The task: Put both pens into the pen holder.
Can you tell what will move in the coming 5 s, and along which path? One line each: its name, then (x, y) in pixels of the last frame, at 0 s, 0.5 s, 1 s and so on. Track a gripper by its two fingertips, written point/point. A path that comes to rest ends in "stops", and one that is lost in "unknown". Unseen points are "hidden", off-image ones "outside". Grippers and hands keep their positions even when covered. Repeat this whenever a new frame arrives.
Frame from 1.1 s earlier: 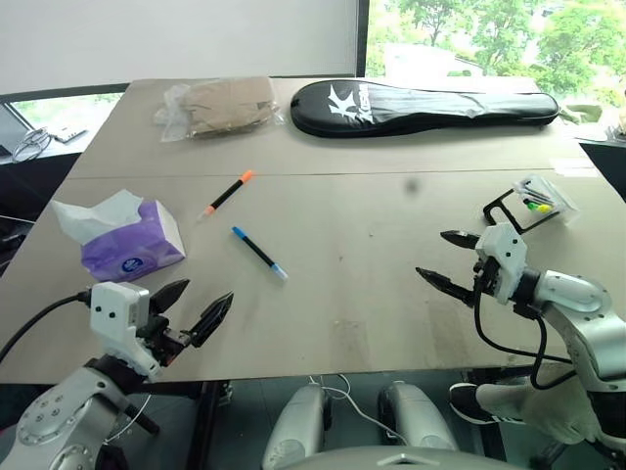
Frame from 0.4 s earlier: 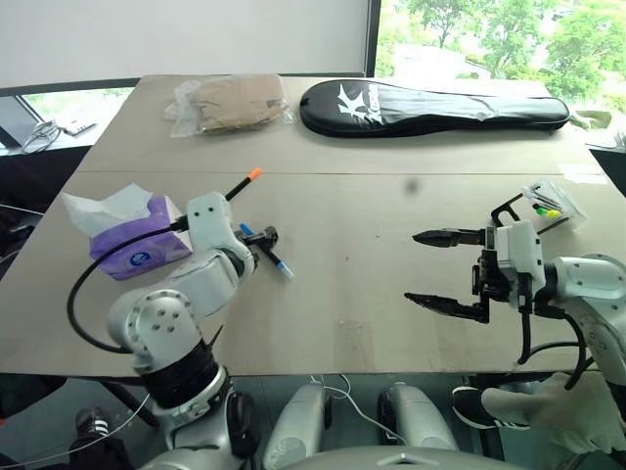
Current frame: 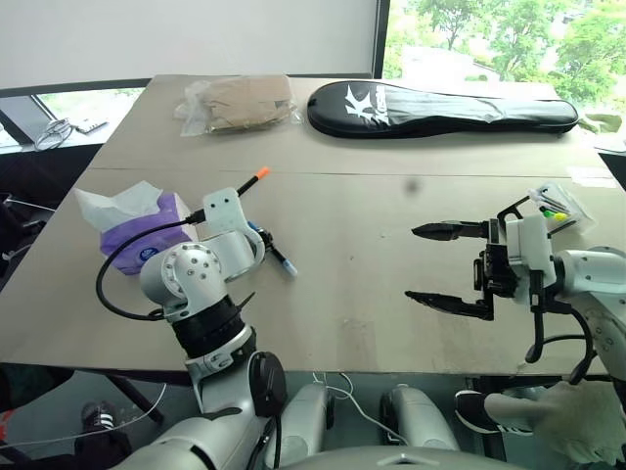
black pen with blue cap: (266, 252) (293, 234) (333, 221) (341, 209) (406, 182) (545, 138) (556, 152) hidden hidden (547, 197) (547, 197)
left gripper: (248, 253)/(268, 241) (292, 214)/(300, 216) (338, 204)/(346, 212) (350, 192)/(358, 199) (343, 185)/(365, 216) (362, 204)/(380, 235) (370, 209)/(386, 241) (331, 194)/(351, 217) (293, 178)/(316, 194) (226, 187)/(250, 198) (225, 195)/(239, 202)
right gripper: (411, 230)/(405, 293) (397, 190)/(378, 234) (345, 180)/(328, 196) (349, 178)/(342, 182) (414, 152)/(406, 156) (548, 112)/(539, 118) (547, 126)/(537, 133) (505, 141)/(484, 159) (464, 155)/(430, 185) (423, 196)/(391, 229) (407, 213)/(378, 250)

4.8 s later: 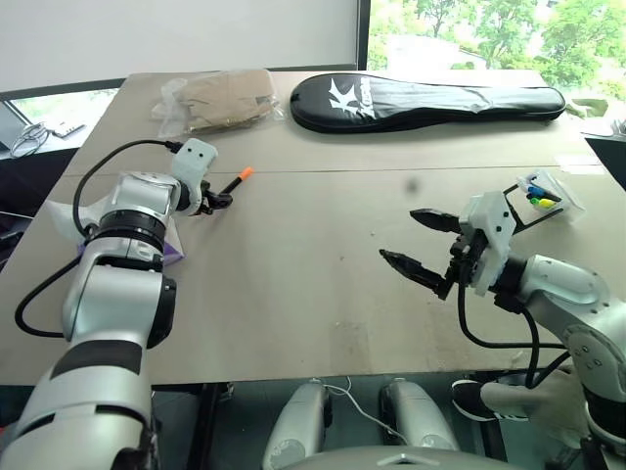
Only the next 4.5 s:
black pen with orange cap: (228, 194) (248, 201) (354, 211) (378, 212) (460, 178) (516, 160) hidden (548, 186) stops
left gripper: (213, 191)/(232, 200) (244, 201)/(250, 206) (345, 217)/(349, 224) (352, 222)/(358, 234) (364, 196)/(379, 225) (380, 199)/(395, 228) (389, 200)/(404, 230) (391, 198)/(407, 228) (349, 203)/(375, 231) (292, 221)/(328, 244)
right gripper: (409, 212)/(379, 251) (405, 214)/(376, 250) (373, 197)/(347, 205) (383, 179)/(374, 183) (465, 147)/(457, 150) (511, 130)/(503, 134) (540, 132)/(532, 136) (533, 158)/(514, 169) (489, 197)/(458, 219) (463, 246)/(431, 273)

